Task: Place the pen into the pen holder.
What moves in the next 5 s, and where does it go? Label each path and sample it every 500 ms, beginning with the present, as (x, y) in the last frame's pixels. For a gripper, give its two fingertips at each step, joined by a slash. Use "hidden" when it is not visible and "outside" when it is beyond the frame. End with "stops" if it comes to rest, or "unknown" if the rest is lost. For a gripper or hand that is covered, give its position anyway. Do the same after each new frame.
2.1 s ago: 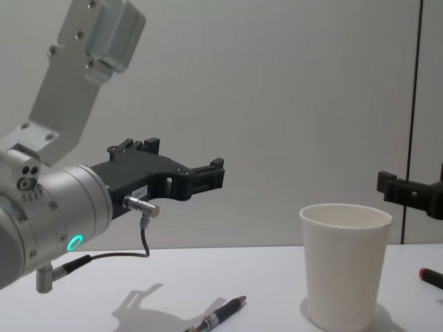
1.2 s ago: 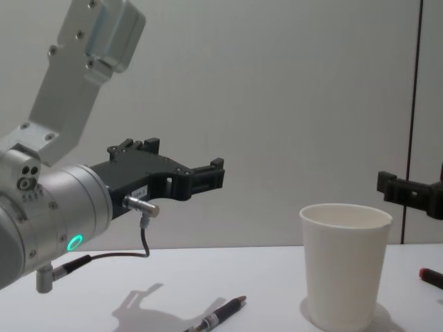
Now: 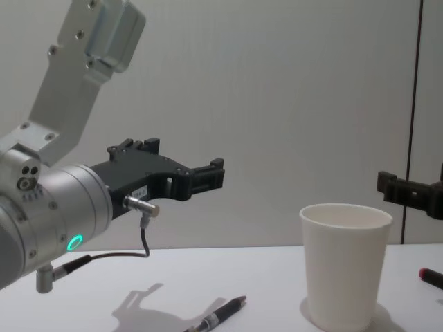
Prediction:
right gripper: (384, 181)/(442, 170) (384, 181)/(442, 170) (387, 182)/(442, 171) (390, 184)/(442, 173) (417, 169)/(442, 160) (432, 151)/(442, 144) (434, 174)/(442, 166) (432, 208)/(442, 198) (429, 241)/(442, 229) (423, 269)/(442, 255) (416, 285)/(442, 269)

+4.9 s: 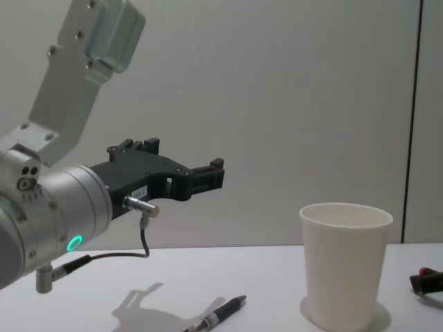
right gripper: (417, 284)/(442, 268) (411, 287)/(442, 270) (410, 288)/(442, 272) (410, 288)/(442, 272) (412, 288)/(442, 272) (413, 288)/(442, 273) (416, 287)/(442, 275) (418, 286)/(440, 278) (421, 285)/(438, 280) stops

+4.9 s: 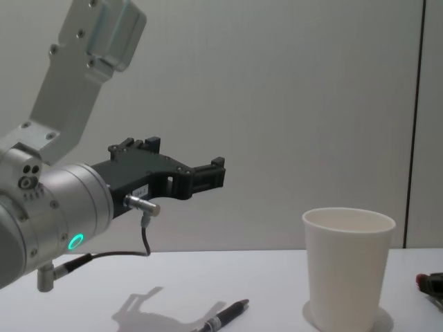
black marker with red ends: (434, 286) (433, 276) (432, 266) (430, 244) (428, 174) (429, 101) (432, 51) (438, 18) (417, 40) (364, 103) (335, 126)
right gripper: (425, 284)/(435, 280) (421, 272)/(432, 269) (417, 261)/(428, 257) (411, 237)/(423, 233) (404, 161)/(415, 157) (398, 76)/(410, 72) outside outside (357, 0)/(370, 0) (314, 59)/(328, 55) (287, 82)/(302, 77)

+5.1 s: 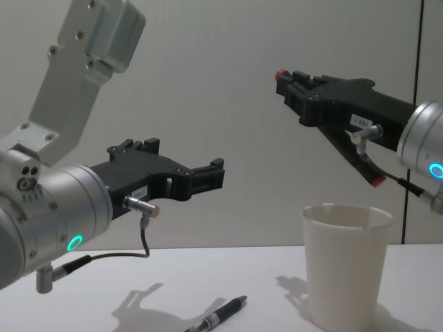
black marker with red ends: (330, 128) (330, 143) (325, 159) (318, 163) (327, 167) (330, 172) (331, 179) (338, 187) (340, 194) (335, 199) (306, 222)
white paper cup: (345, 265) (345, 265) (345, 265) (345, 265) (345, 265) (344, 266) (344, 267) (350, 264) (350, 261) (341, 259) (307, 255)
right gripper: (283, 84)/(298, 79) (284, 100)/(300, 93) (279, 116)/(294, 110) (272, 120)/(287, 114) (280, 123)/(295, 116) (282, 128)/(298, 122) (284, 135)/(299, 128) (290, 144)/(306, 137) (295, 151)/(311, 143) (296, 154)/(314, 145) (288, 158)/(323, 144)

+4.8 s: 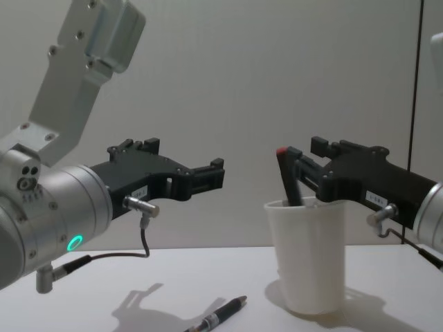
black marker with red ends: (299, 218) (316, 228) (319, 237) (318, 239) (318, 240) (318, 241) (309, 242) stops
left gripper: (153, 145)/(218, 167) (153, 145)/(218, 167) (153, 145)/(218, 167) (153, 145)/(218, 167) (153, 145)/(218, 167) (153, 145)/(218, 167) (162, 159)/(226, 183) (170, 197)/(234, 227) (173, 240)/(237, 276) (174, 278)/(238, 316) (165, 293)/(228, 325)
right gripper: (292, 156)/(318, 145) (282, 162)/(329, 142) (279, 163)/(332, 141) (279, 163)/(332, 141) (328, 154)/(377, 134) (389, 143)/(432, 125) (436, 155)/(442, 139) outside outside outside outside

